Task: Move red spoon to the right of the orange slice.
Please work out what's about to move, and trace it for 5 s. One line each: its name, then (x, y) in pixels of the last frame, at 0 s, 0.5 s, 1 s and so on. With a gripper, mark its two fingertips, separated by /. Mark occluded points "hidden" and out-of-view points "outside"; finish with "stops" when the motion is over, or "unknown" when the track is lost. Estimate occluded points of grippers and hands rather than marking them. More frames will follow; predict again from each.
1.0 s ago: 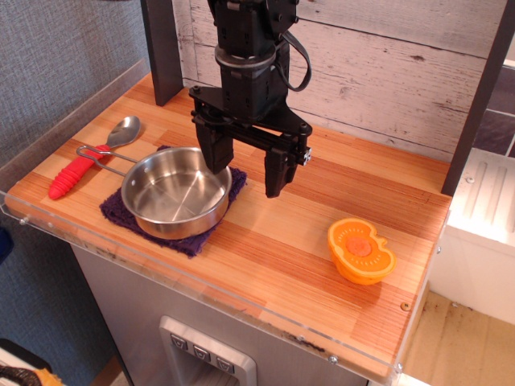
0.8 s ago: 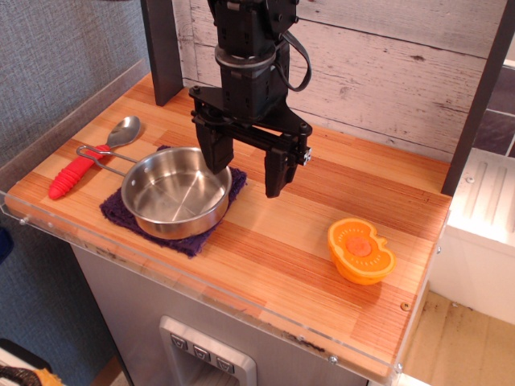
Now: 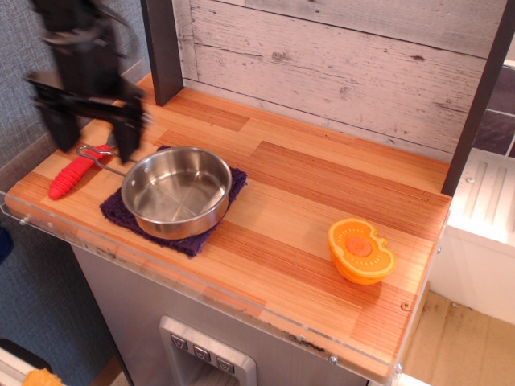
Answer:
red-handled spoon: (93, 157) (93, 157) (93, 157) (93, 157) (93, 157) (96, 162) (85, 176) (74, 170) (69, 169) (51, 158) hidden
black robot gripper: (68, 150)/(126, 162) (47, 138)/(99, 151) (48, 141)/(94, 152) (54, 150)/(100, 160) (69, 163)/(112, 171) (92, 159)/(115, 165) (84, 171)/(107, 177) (70, 160)/(94, 166) (64, 160)/(87, 166) (41, 154)/(64, 159) outside

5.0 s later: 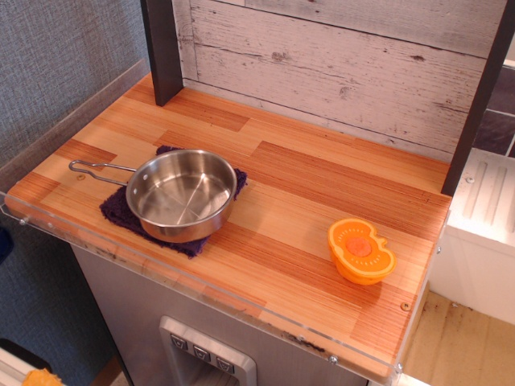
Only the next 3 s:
red-handled spoon: hidden (79, 81) (249, 98) (371, 171) (366, 164) (375, 177) (394, 203)
orange toy fruit half: (360, 252) (360, 252) (360, 252) (366, 253) (318, 244) (316, 244) (289, 244)
black robot gripper: outside (62, 71)/(87, 72) (235, 88)/(259, 92) (358, 170)/(386, 174) (352, 163)/(380, 167) (361, 174)/(389, 177) (380, 203)/(408, 206)

